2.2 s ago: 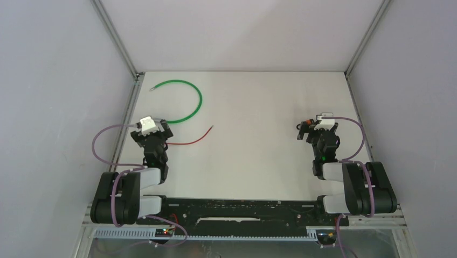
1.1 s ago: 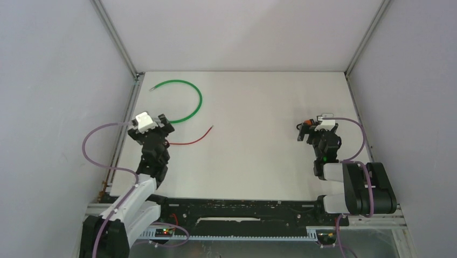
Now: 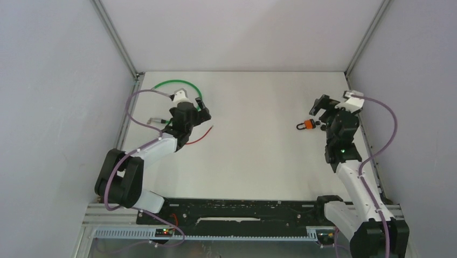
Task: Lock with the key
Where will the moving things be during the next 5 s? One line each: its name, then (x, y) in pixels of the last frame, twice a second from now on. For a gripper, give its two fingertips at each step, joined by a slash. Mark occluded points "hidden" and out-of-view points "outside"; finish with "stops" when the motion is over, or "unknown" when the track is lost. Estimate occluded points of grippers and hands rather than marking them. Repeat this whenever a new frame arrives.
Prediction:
orange padlock: (306, 125) (306, 125) (306, 125) (306, 125) (306, 125) (305, 125) (292, 122) (268, 117) (261, 120) (257, 117) (257, 120)
robot's left gripper: (190, 117)/(207, 110) (184, 114)/(201, 107) (200, 120)/(217, 115) (204, 119)/(222, 115) (205, 119)/(223, 116) (206, 118)/(223, 115) (206, 118)/(223, 115) (213, 114)/(229, 112) (219, 117)/(235, 119) (222, 117)/(238, 121) (217, 116)/(234, 120)
robot's right gripper: (317, 100)/(339, 107) (321, 116)/(335, 129) (305, 110)/(319, 122) (307, 116)/(320, 129) (308, 118)/(317, 129) (308, 120)/(314, 126) (294, 114)/(302, 119) (267, 109)/(274, 113) (262, 113)/(267, 116) (260, 110)/(265, 114) (257, 117)/(264, 120)

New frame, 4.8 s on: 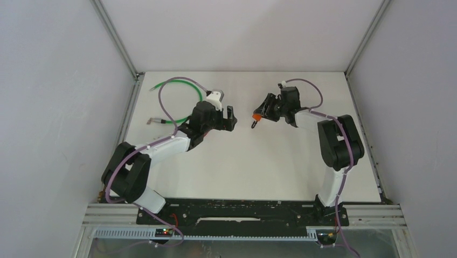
orange padlock: (256, 119) (259, 123) (262, 125) (262, 125) (261, 126) (255, 132) (253, 147) (253, 168) stops
black-headed keys: hidden hidden (262, 115) (262, 114) (259, 115) (253, 121) (252, 135) (251, 154) (251, 155) hidden hidden
robot's left gripper: (219, 116)/(236, 120) (217, 116)/(234, 121) (220, 117)/(238, 123) (220, 117)/(238, 123) (220, 117)/(238, 123) (219, 117)/(237, 123) (218, 117)/(236, 123) (217, 115)/(236, 121) (228, 146)/(248, 152) (244, 161)/(264, 164) (243, 164)/(258, 165)
robot's right gripper: (256, 112)/(262, 115) (261, 118)/(268, 122) (259, 116)/(270, 121) (264, 113)/(272, 117) (261, 113)/(266, 115) (254, 121)/(258, 122) (252, 137)/(258, 138) (258, 156)/(268, 156) (280, 142)/(293, 145) (290, 149)/(302, 153) (292, 150)/(304, 154)

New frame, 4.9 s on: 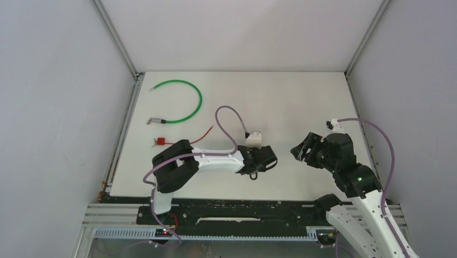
orange padlock: (253, 169) (252, 169) (232, 160) (231, 136) (234, 136) (234, 147) (234, 151) (236, 160) (235, 165) stops
black-headed keys: hidden hidden hidden (236, 118) (242, 129) (244, 142) (245, 149) (248, 160) hidden hidden hidden
robot's left gripper: (243, 164)/(259, 165) (247, 164)/(256, 164) (229, 155)/(238, 157) (229, 125)/(236, 128) (233, 132)/(239, 137) (239, 142)/(241, 150) (240, 148)/(241, 156) (242, 157)/(242, 167) (242, 163)/(240, 172) (243, 167)/(241, 176) (242, 161)/(241, 174)
robot's right gripper: (292, 150)/(304, 154) (291, 150)/(304, 155) (283, 142)/(295, 145) (267, 113)/(277, 113) (247, 136)/(256, 126) (247, 150)/(251, 137) (245, 165)/(246, 152) (244, 167)/(244, 155) (242, 172)/(241, 160) (239, 170)/(237, 165) (239, 168)/(238, 162)

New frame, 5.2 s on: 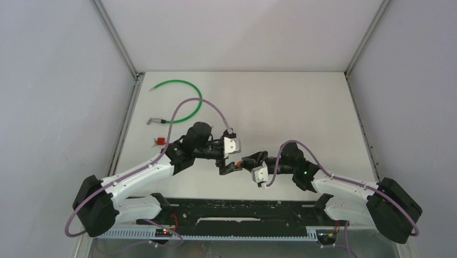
orange padlock: (236, 166) (244, 151) (251, 135) (251, 138) (250, 144) (249, 145) (250, 144) stops
robot's left gripper: (241, 146)/(242, 169) (231, 132)/(240, 154) (231, 129)/(240, 150) (234, 133)/(241, 151) (237, 137)/(242, 152) (235, 132)/(242, 149) (232, 123)/(241, 142) (222, 117)/(232, 132) (229, 126)/(234, 145) (236, 135)/(241, 157) (236, 136)/(242, 156)
robot's right gripper: (242, 165)/(241, 159) (247, 151)/(248, 145) (257, 134)/(259, 129) (256, 139)/(257, 134) (255, 143)/(256, 138) (255, 145)/(256, 139) (255, 144)/(256, 138) stops

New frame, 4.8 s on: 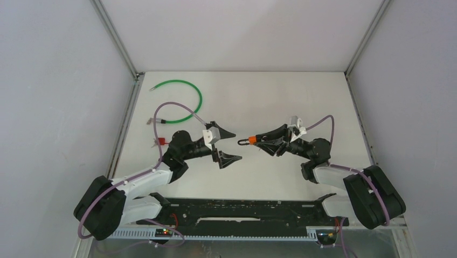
orange padlock: (249, 141) (248, 141) (248, 142) (248, 142) (248, 143) (247, 143) (247, 144) (246, 145) (244, 146) (242, 148) (241, 151)
black-headed keys: (262, 143) (261, 144) (261, 144) (261, 144) (261, 145) (260, 145) (259, 145) (259, 145) (258, 146) (256, 148) (254, 149)
robot's left gripper: (236, 136)/(242, 156) (236, 135)/(242, 155) (237, 136)/(243, 155) (237, 133)/(244, 153) (238, 135)/(244, 152) (239, 138)/(242, 150) (240, 143)/(242, 149) (241, 145)/(242, 147) (242, 147)/(242, 148) (241, 151)/(241, 151) (240, 154)/(240, 155)
robot's right gripper: (254, 141)/(256, 135) (254, 141)/(255, 136) (254, 142)/(255, 136) (253, 142)/(254, 137) (253, 143)/(254, 138) (252, 143)/(253, 138) (252, 143)/(253, 138) (251, 144)/(251, 139) (250, 145)/(251, 139) (247, 148)/(248, 143) (245, 151)/(246, 145)

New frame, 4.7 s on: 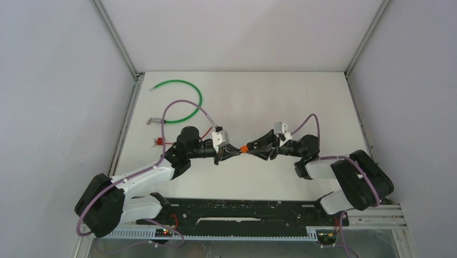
orange padlock: (241, 150) (241, 151) (240, 152) (238, 154) (237, 156) (235, 158) (235, 157) (238, 151) (244, 145) (248, 143) (249, 144)
black-headed keys: (254, 149) (254, 150) (253, 150) (251, 151) (249, 153) (248, 155) (247, 154) (251, 149) (256, 144) (260, 142) (261, 144)
robot's left gripper: (241, 153)/(241, 153) (240, 155)/(240, 155) (240, 155)/(240, 156) (239, 158)/(239, 158) (239, 158)/(239, 159) (239, 160)/(239, 161) (238, 161)/(238, 162) (241, 151)/(242, 152) (241, 142)/(243, 147) (241, 141)/(243, 148) (242, 146)/(243, 150)
robot's right gripper: (246, 150)/(246, 144) (245, 151)/(245, 146) (244, 152)/(244, 146) (242, 154)/(242, 148) (241, 154)/(241, 148) (238, 156)/(237, 150) (238, 157)/(237, 151) (244, 147)/(245, 141) (249, 144)/(250, 139) (253, 139)/(254, 134) (252, 144)/(253, 139)

